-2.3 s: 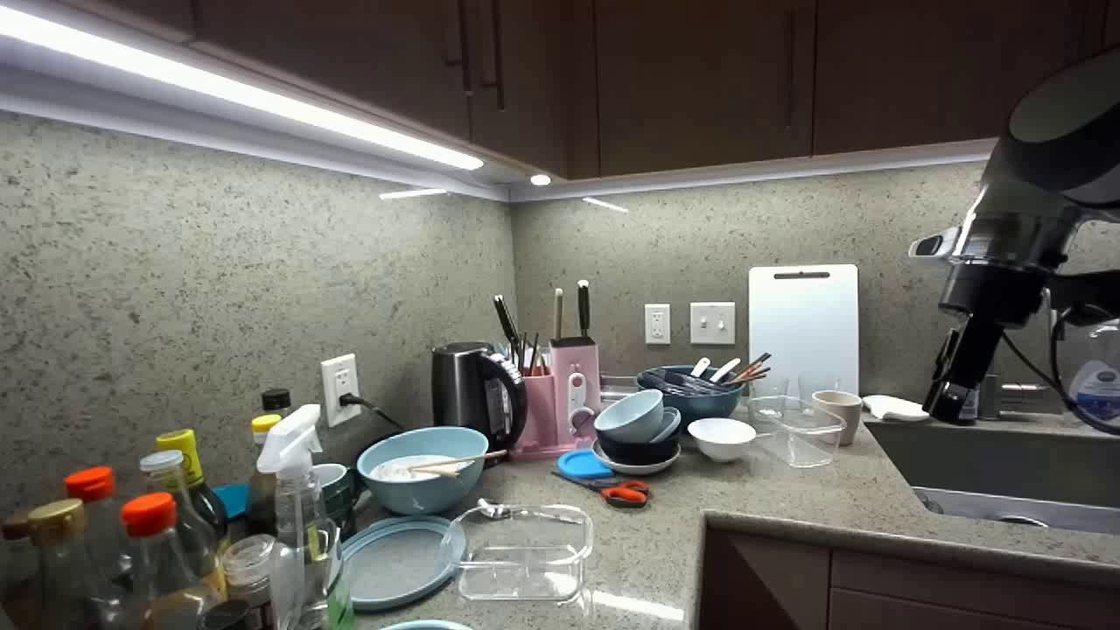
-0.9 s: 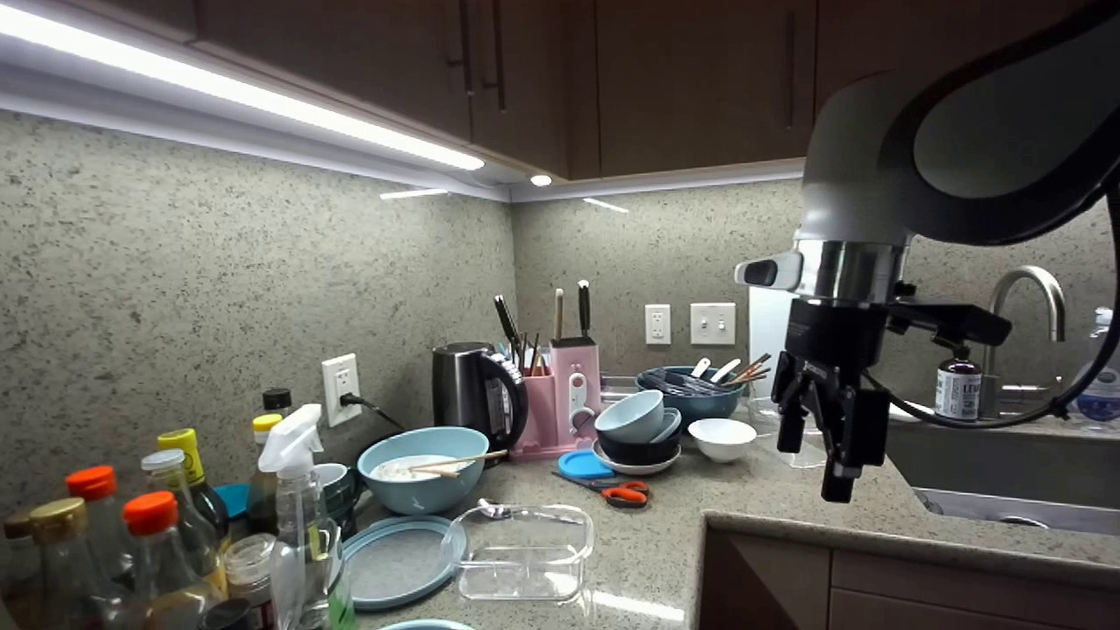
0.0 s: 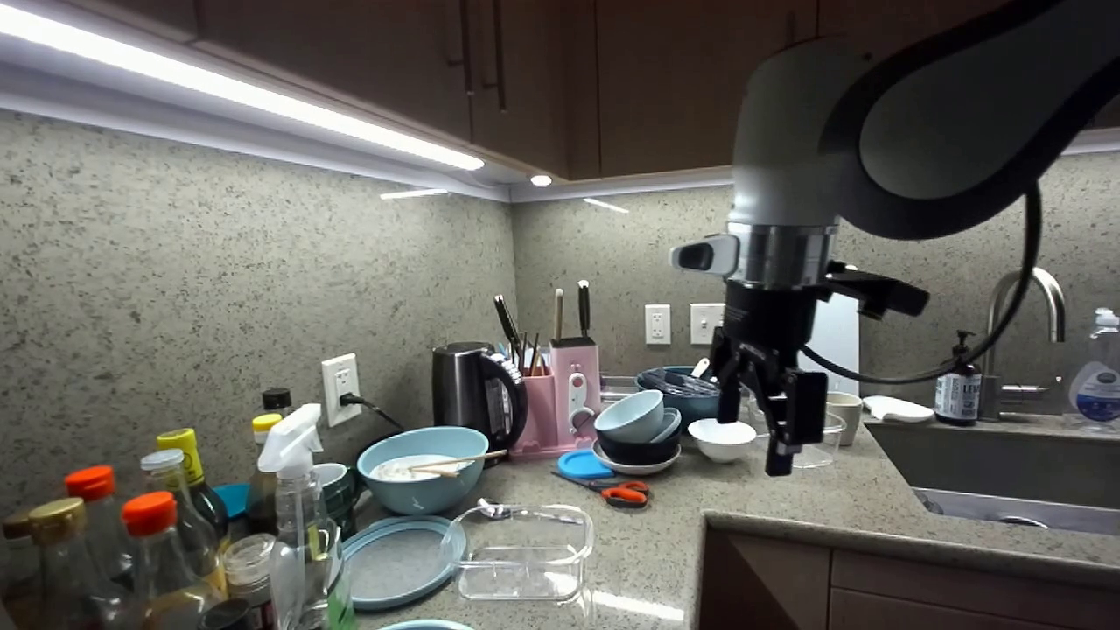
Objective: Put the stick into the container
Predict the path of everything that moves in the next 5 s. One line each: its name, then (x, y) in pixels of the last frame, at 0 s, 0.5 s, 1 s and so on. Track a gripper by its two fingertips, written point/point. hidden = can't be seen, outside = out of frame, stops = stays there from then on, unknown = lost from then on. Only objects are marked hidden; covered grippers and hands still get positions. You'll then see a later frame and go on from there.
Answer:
gripper: (731, 425)/(777, 472) (602, 434)/(651, 482) (580, 429)/(610, 482) (527, 400)/(528, 455) (517, 417)/(510, 472) (473, 439)/(458, 491) (457, 437)/(440, 489) (464, 472)/(451, 517) (462, 494)/(457, 514) (453, 499)/(452, 504) (453, 488)/(448, 508)

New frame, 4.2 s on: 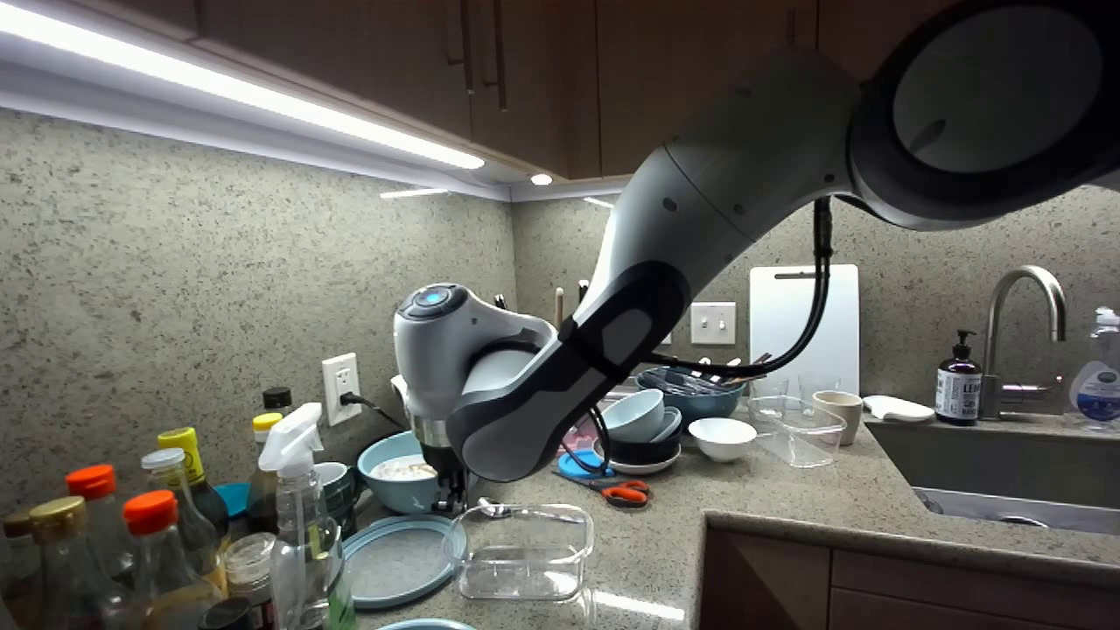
wooden chopstick: (459, 460) (459, 460) (459, 460) (459, 460) hidden hidden hidden (427, 464) (448, 456) (467, 444) (468, 445)
gripper: (460, 500)/(458, 509) (450, 492)/(447, 506) (453, 483)/(445, 513) (450, 448)/(428, 500) (440, 463)/(412, 518) (437, 469)/(419, 503) (432, 474)/(428, 482) (434, 466)/(431, 470) (473, 455)/(471, 460) (530, 430)/(528, 434) (535, 433)/(533, 437)

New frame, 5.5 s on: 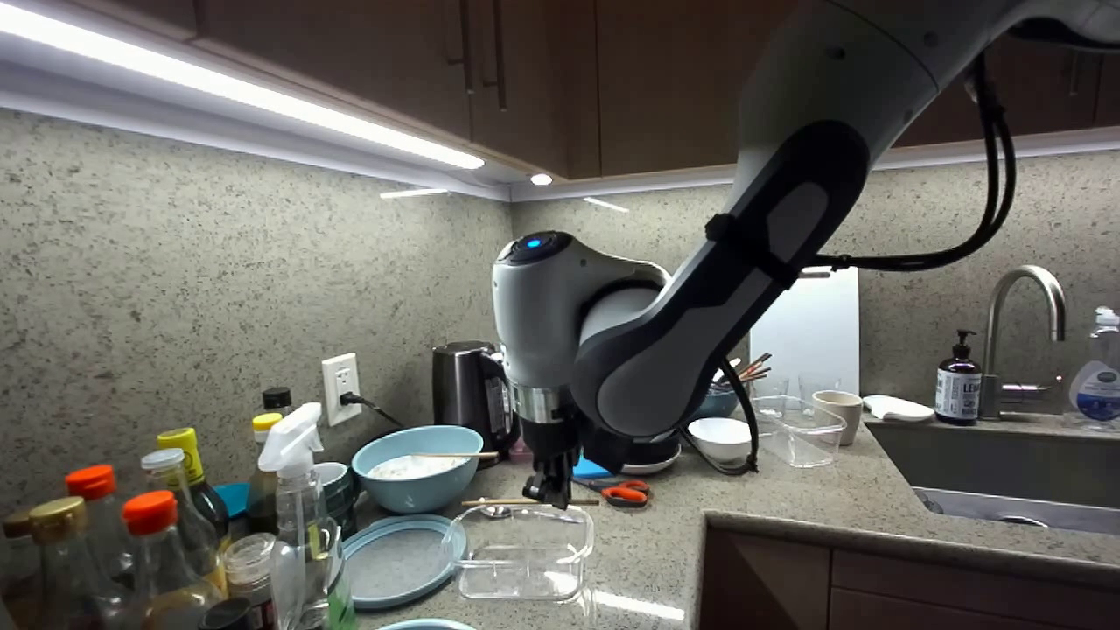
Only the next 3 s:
wooden chopstick: (530, 502) (548, 507) (573, 531) (575, 544) (562, 550) (547, 548) (548, 545)
gripper: (562, 499)/(559, 504) (582, 505)/(580, 510) (606, 515)/(603, 520) (611, 533)/(609, 538) (596, 542)/(594, 546) (577, 547)/(576, 552) (574, 529)/(568, 557)

